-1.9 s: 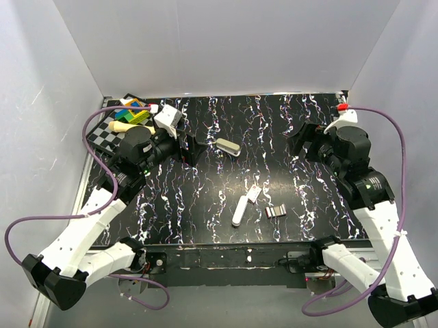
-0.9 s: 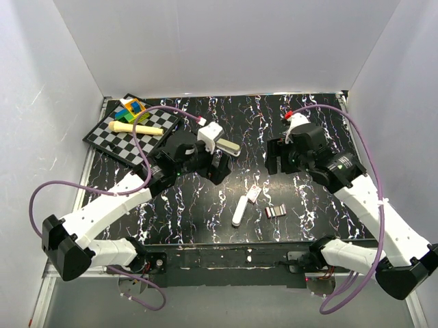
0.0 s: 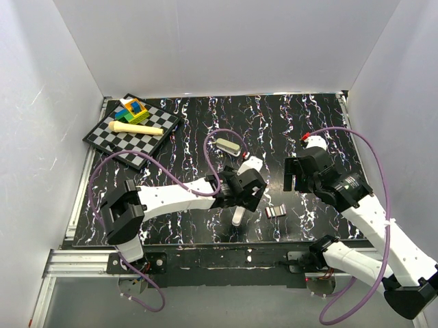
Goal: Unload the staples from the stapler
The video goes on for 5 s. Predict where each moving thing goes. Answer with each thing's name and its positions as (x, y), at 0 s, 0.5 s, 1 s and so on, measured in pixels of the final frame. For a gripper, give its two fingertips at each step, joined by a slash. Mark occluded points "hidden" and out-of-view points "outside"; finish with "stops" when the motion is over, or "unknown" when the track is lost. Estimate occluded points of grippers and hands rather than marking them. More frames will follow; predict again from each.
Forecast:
white stapler: (240, 210) (240, 210) (240, 210) (240, 210) (240, 210) (239, 209) (237, 207) (236, 213) (236, 217) stops
robot's left gripper: (229, 190)/(251, 200) (231, 194)/(253, 203) (236, 197)/(253, 205) (238, 199)/(251, 206) (238, 202)/(246, 206) (240, 202)/(245, 204) (242, 197)/(246, 200) (241, 201)/(243, 206) (245, 214)/(245, 219) stops
robot's right gripper: (286, 181)/(310, 181) (288, 182)/(313, 182) (289, 183)/(313, 183) (288, 184)/(311, 184) (286, 184)/(309, 185) (286, 185)/(308, 185) (282, 189)/(303, 185) (269, 195)/(282, 185) (259, 203)/(263, 192) (255, 214)/(257, 202) (250, 218)/(251, 207)

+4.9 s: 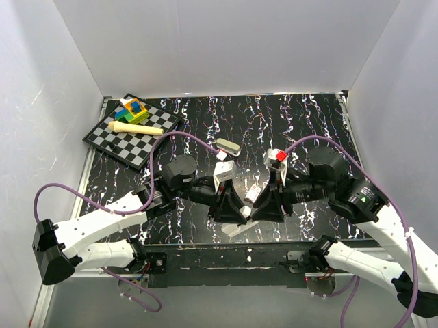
white stapler: (237, 220) (237, 220) (235, 219) (233, 215) (233, 210) (233, 203) (228, 196) (221, 187) (219, 182) (218, 180) (216, 180)
robot's left gripper: (247, 216)/(247, 221) (248, 217)/(247, 222) (247, 214)/(247, 219) (244, 200)/(245, 206) (247, 197)/(247, 203) (244, 192)/(246, 197) (235, 183)/(238, 187) (223, 173)/(228, 175) (221, 169)/(226, 171) (219, 166)/(224, 167) (217, 161)/(222, 162)
robot's right gripper: (251, 217)/(253, 206) (248, 217)/(249, 212) (248, 217)/(248, 213) (252, 229)/(253, 225) (254, 219)/(254, 216) (257, 206)/(260, 200) (255, 186)/(255, 186) (238, 173)/(238, 173) (226, 171)/(226, 171) (220, 179)/(220, 179) (215, 181)/(215, 181)

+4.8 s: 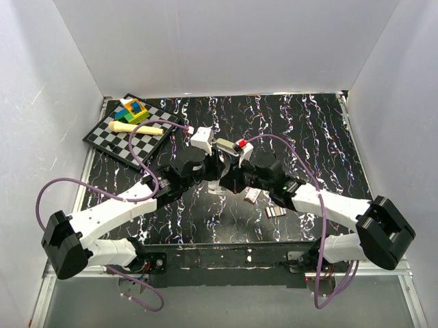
white stapler: (217, 179) (214, 181) (211, 180) (209, 178) (209, 176) (208, 176) (207, 182) (208, 186) (210, 187) (213, 189) (213, 190)
robot's left gripper: (218, 163)/(223, 164) (216, 161)/(221, 161) (215, 156)/(221, 156) (216, 155)/(221, 155) (215, 152)/(220, 153) (215, 162)/(220, 162) (215, 168)/(219, 170) (221, 173)/(223, 176) (223, 171)/(225, 175) (225, 176)/(226, 180) (226, 180)/(226, 184)
robot's right gripper: (217, 181)/(217, 181) (213, 181)/(213, 181) (210, 184)/(210, 184) (210, 184)/(210, 184) (213, 184)/(213, 184) (223, 179)/(223, 179) (238, 177)/(238, 177) (240, 205)/(240, 205) (228, 214)/(228, 214) (227, 204)/(227, 204) (228, 197)/(228, 197)

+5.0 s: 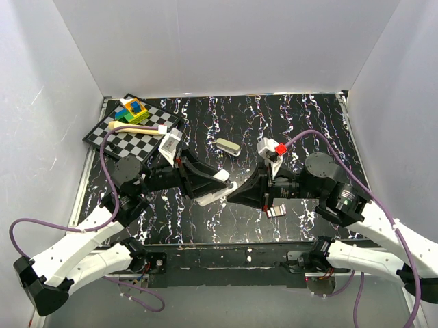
white stapler: (213, 190) (214, 193) (217, 200) (219, 206) (222, 203) (221, 185) (207, 162) (192, 157) (189, 157) stops
robot's left gripper: (226, 180)/(226, 184) (230, 186)/(229, 190) (232, 197)/(230, 202) (233, 207)/(230, 212) (235, 201)/(234, 206) (232, 175)/(236, 179) (209, 152)/(215, 153) (191, 151)/(197, 151) (188, 153)/(193, 153) (188, 151)/(193, 152) (185, 149)/(195, 150)
robot's right gripper: (228, 196)/(228, 196) (229, 198)/(229, 198) (229, 205)/(229, 205) (228, 212)/(228, 212) (235, 204)/(235, 204) (247, 184)/(247, 184) (245, 185)/(245, 185) (244, 190)/(244, 190) (242, 191)/(242, 191) stops

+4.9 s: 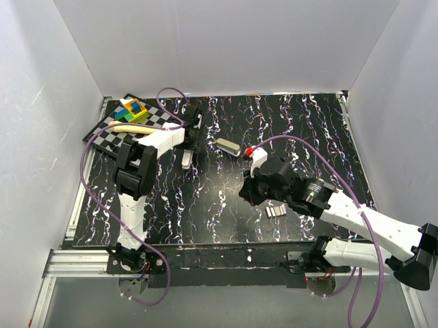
robot's left gripper: (185, 149)/(194, 150) (184, 144)/(196, 146) (191, 121)/(204, 124) (209, 114)/(215, 115) (220, 127)/(223, 127) (228, 132)/(228, 132) (227, 141)/(227, 141) (224, 146)/(224, 146) (215, 149)/(215, 149) (211, 140)/(221, 142) (222, 129)/(234, 133)
robot's right gripper: (240, 193)/(240, 193) (239, 193)/(242, 191) (244, 181)/(246, 180) (244, 168)/(244, 168) (238, 161)/(238, 161) (232, 157)/(232, 157) (235, 157)/(235, 157) (239, 153)/(239, 153) (244, 146)/(244, 146) (254, 150)/(259, 151) (258, 163)/(265, 164)

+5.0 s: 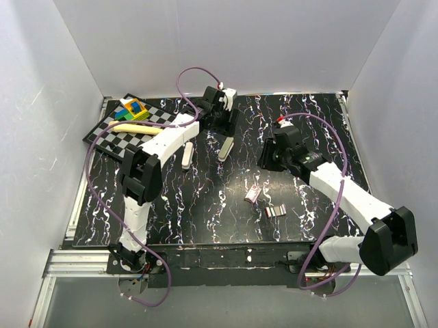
olive-green and white stapler: (226, 149) (226, 149) (226, 149) (226, 149) (225, 149) (227, 151) (230, 153) (229, 169) (224, 186) (222, 191) (221, 194)
robot's left gripper: (221, 129)/(233, 133) (223, 136)/(235, 140) (224, 138)/(236, 143) (225, 140)/(234, 145) (227, 141)/(231, 143) (229, 144)/(233, 146) (234, 143)/(238, 146) (234, 160)/(236, 164) (229, 179)/(229, 184) (226, 185)/(225, 190) (227, 189)/(225, 194)
robot's right gripper: (258, 163)/(265, 164) (255, 167)/(263, 168) (254, 168)/(262, 169) (253, 167)/(261, 168) (253, 167)/(260, 168) (257, 167)/(264, 167) (263, 168)/(270, 166) (261, 180)/(265, 174) (246, 187)/(250, 176) (235, 193)/(238, 180) (231, 195)/(233, 181)

